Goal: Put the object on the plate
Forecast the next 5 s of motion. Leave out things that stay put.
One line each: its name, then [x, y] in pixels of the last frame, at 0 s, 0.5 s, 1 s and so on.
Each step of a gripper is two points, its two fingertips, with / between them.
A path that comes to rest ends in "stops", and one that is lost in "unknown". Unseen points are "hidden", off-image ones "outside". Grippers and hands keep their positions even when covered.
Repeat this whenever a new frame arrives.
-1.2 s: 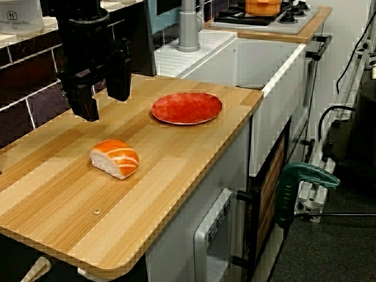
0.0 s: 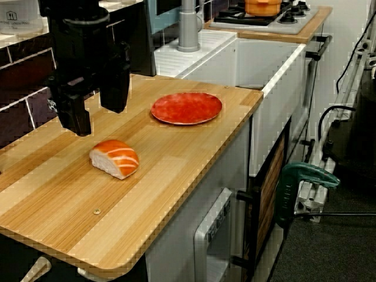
salmon sushi toy: [115, 159] [115, 159] [115, 158] [117, 156] [122, 135] [150, 107] [190, 94] [192, 99] [194, 103] [191, 106] [187, 108]
black robot gripper: [83, 133]/[115, 110] [93, 149]/[124, 127] [100, 159]/[130, 139] [105, 160]/[132, 141] [112, 141]/[136, 124] [141, 112]/[162, 98] [182, 97]/[201, 86] [182, 103]/[204, 91] [183, 109]/[207, 95] [179, 111]/[204, 96] [174, 110]/[198, 95]

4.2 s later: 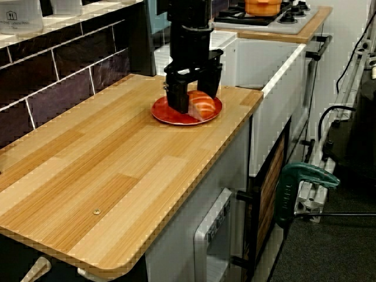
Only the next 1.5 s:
salmon sushi toy: [194, 105] [190, 107] [185, 108] [180, 110]
black robot gripper: [183, 112]/[208, 97] [177, 111]/[202, 95] [171, 110]/[195, 94] [166, 109]/[189, 93]

